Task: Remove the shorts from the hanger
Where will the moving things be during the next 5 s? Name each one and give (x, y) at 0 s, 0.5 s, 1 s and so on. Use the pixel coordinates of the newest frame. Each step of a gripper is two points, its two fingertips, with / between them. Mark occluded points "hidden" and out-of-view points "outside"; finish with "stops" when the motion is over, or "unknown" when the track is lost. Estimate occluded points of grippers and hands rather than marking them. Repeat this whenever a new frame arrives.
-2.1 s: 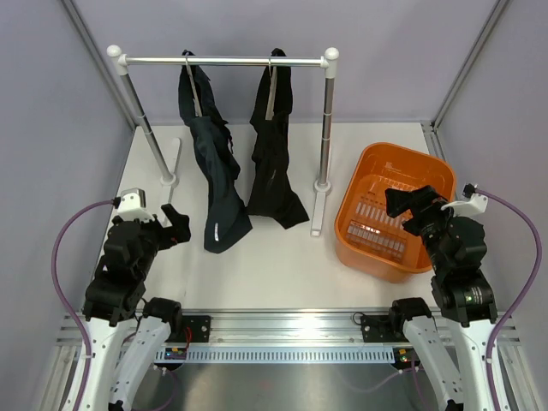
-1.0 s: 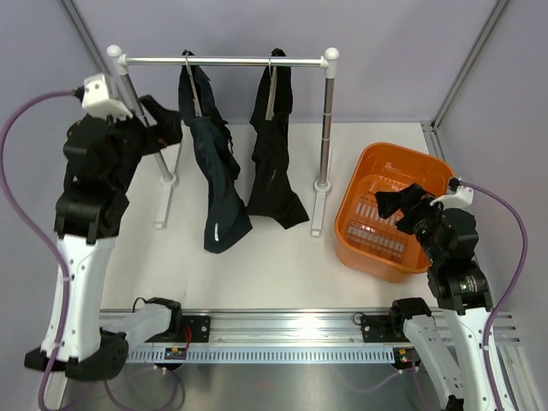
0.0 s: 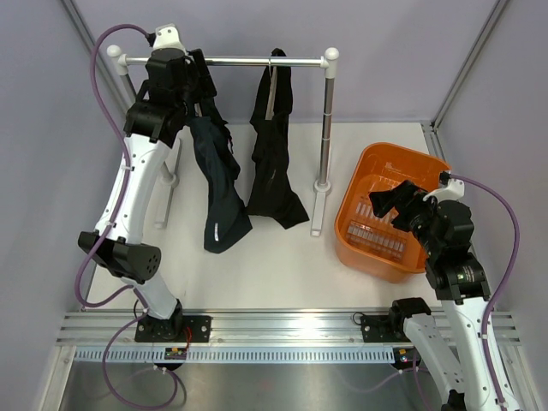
dark teal shorts: (216, 164) (216, 164) (215, 164) (202, 170) (204, 207) (202, 236) (202, 254) (204, 263) (204, 263) (205, 266) (208, 266)
grey hanger: (194, 94) (194, 94) (195, 94) (184, 108) (190, 164) (191, 206) (196, 228) (205, 239) (207, 241) (208, 240) (214, 236)
robot's left gripper: (181, 87)/(207, 80) (194, 89)/(201, 87) (195, 89)/(195, 88) (182, 97)/(183, 97) (192, 155)/(192, 155) (195, 199)/(195, 199) (205, 229)/(206, 229) (211, 237)/(211, 237) (214, 239)/(214, 240) (210, 244)/(211, 244) (208, 244)/(208, 245)
robot's right gripper: (372, 194)/(396, 204) (371, 194)/(396, 204) (371, 194)/(395, 203) (369, 194)/(394, 203) (355, 198)/(378, 203) (304, 208)/(326, 199) (236, 226)/(263, 213) (225, 217)/(252, 209) (234, 206)/(250, 202) (246, 204)/(246, 204) (264, 197)/(264, 197)

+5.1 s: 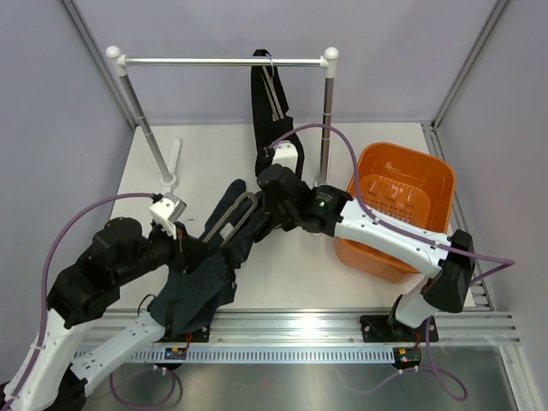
dark teal shorts: (209, 266) (211, 264) (213, 261) (224, 251) (238, 248) (271, 251) (346, 210) (419, 190) (418, 191) (389, 187) (383, 216)
grey hanger: (215, 235) (212, 211) (207, 177) (188, 155) (236, 162) (207, 156) (202, 156) (210, 166) (211, 171) (211, 176) (205, 177)
robot's left gripper: (207, 244)/(207, 245) (199, 222)/(200, 222) (208, 182)/(208, 182) (184, 160)/(184, 160) (223, 169)/(223, 169) (198, 172)/(198, 173) (191, 161)/(191, 161) (206, 168)/(206, 168) (205, 170)/(205, 170) (206, 173)/(206, 174) (200, 173)/(201, 173)
robot's right gripper: (268, 194)/(268, 194) (258, 214)/(258, 214) (246, 249)/(246, 249) (272, 237)/(272, 237) (289, 221)/(289, 221) (314, 184)/(314, 184) (391, 112)/(391, 112) (542, 58)/(542, 58) (478, 38)/(478, 38) (432, 91)/(432, 91) (397, 173)/(397, 173)

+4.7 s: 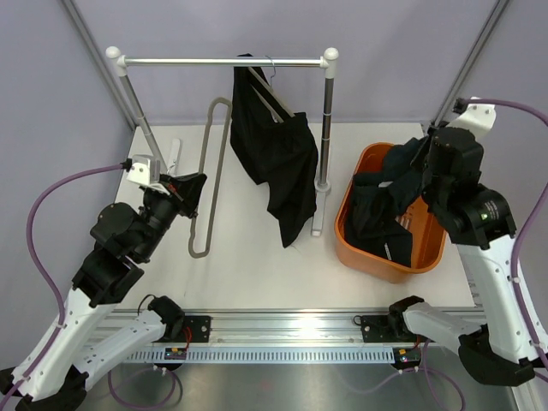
dark teal shorts: (385, 205) (381, 223) stops
grey hanger: (210, 176) (202, 177) (203, 172) (196, 143) (197, 123) (197, 106) (200, 83) (205, 88) (199, 94) (193, 100) (194, 103)
robot's left gripper: (204, 174)/(205, 174) (197, 173)/(198, 173) (203, 165)/(204, 165) (191, 128)/(192, 128) (195, 103)/(195, 103) (194, 93)/(195, 93) (195, 70)/(196, 70) (202, 79)/(203, 79) (197, 87)/(203, 86) (177, 87)/(189, 86) (187, 89)/(209, 88)
robot's right gripper: (428, 142)/(428, 142) (377, 191)/(379, 192) (363, 181)/(395, 191) (362, 178)/(393, 187) (355, 180)/(385, 186) (350, 180)/(379, 184) (344, 181)/(373, 185) (344, 182)/(372, 185) (344, 182)/(372, 185) (345, 184)/(373, 187) (348, 185)/(377, 188)

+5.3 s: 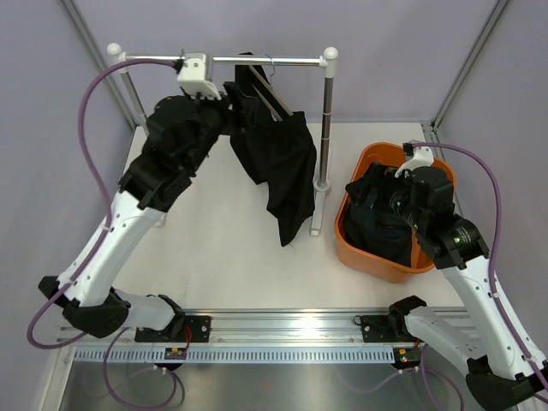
black shorts: (275, 150) (277, 150) (276, 150) (276, 152) (274, 153) (267, 154) (249, 167) (240, 197) (235, 233) (230, 247) (225, 251)
grey hanger: (194, 103) (195, 100) (195, 97) (190, 94) (187, 93) (189, 94) (190, 98) stops
grey hanger: (272, 96) (272, 96) (272, 96) (269, 96) (266, 95) (263, 94) (249, 109) (240, 150) (239, 189) (237, 203) (235, 206)
robot's left gripper: (232, 98)/(256, 99) (267, 93)/(292, 89) (261, 85)/(285, 79) (261, 83)/(273, 79) (266, 81)/(266, 81) (264, 84)/(265, 84) (256, 90)/(256, 90) (248, 137)/(249, 138) (251, 181)/(252, 182) (247, 196)/(248, 196) (243, 201)/(243, 201)
robot's right gripper: (348, 186)/(377, 189) (351, 191)/(380, 195) (350, 191)/(380, 195) (350, 191)/(380, 195) (350, 192)/(379, 196) (350, 193)/(379, 196) (349, 192)/(379, 195) (341, 186)/(369, 187) (298, 188)/(326, 184) (272, 193)/(298, 188) (281, 180)/(282, 180)

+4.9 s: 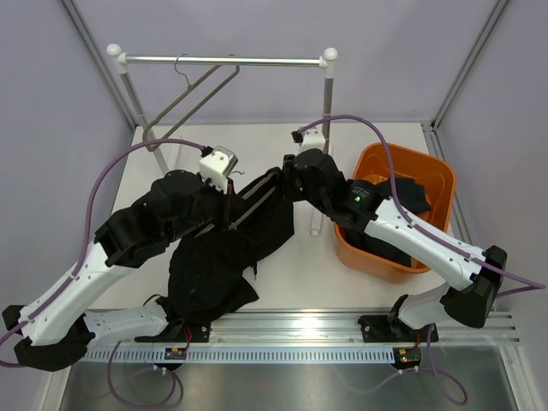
black shorts: (226, 251) (216, 253) (218, 258) (224, 262) (235, 270) (296, 224) (363, 174) (390, 168) (380, 185) (381, 193) (381, 193)
grey hanger: (236, 206) (224, 206) (230, 189) (241, 167) (247, 132) (225, 128) (222, 163) (228, 188) (228, 189) (227, 191) (226, 196)
robot's left gripper: (244, 201)/(244, 201) (230, 206)/(231, 207) (228, 204)/(229, 204) (241, 157)/(242, 158) (245, 114)/(245, 114) (217, 99)/(218, 99) (234, 152)/(235, 153) (238, 166)/(239, 166) (238, 167)/(238, 167) (237, 170)/(238, 170) (237, 174)/(238, 175)
robot's right gripper: (278, 182)/(285, 181) (285, 167)/(285, 167) (283, 181)/(283, 181) (254, 209)/(254, 209) (256, 222)/(256, 222) (322, 140)/(322, 140) (478, 30)/(478, 30) (481, 38)/(481, 38) (438, 112)/(438, 112) (391, 194)/(394, 196) (386, 174)/(411, 191)

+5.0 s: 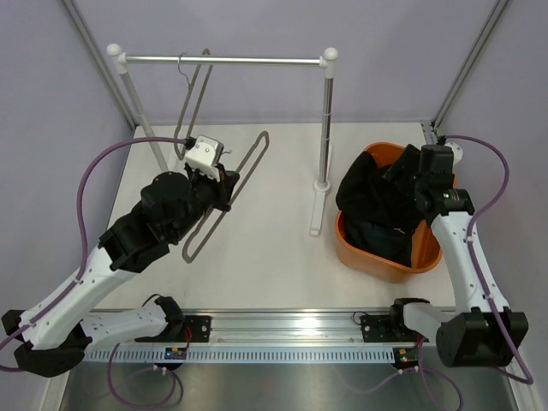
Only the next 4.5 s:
black shorts: (381, 193) (381, 193) (381, 193) (378, 192) (383, 193) (390, 195) stops
grey hanger: (226, 196) (226, 198) (227, 199) (228, 199) (233, 187) (238, 163) (238, 132) (242, 112) (242, 105) (241, 107)
robot's left gripper: (237, 174)/(238, 175) (239, 176)/(239, 176) (240, 177)/(240, 177) (241, 177)/(241, 178) (244, 178)/(244, 178) (250, 139)/(250, 139) (242, 107)/(243, 107) (251, 88)/(251, 88) (246, 80)/(247, 80) (247, 83)/(248, 83)
robot's right gripper: (388, 173)/(412, 189) (366, 183)/(391, 193) (352, 203)/(375, 210) (362, 210)/(362, 210) (398, 202)/(398, 202) (420, 204)/(420, 204) (424, 212)/(424, 212) (416, 214)/(416, 214) (411, 214)/(411, 214) (408, 214)/(408, 214)

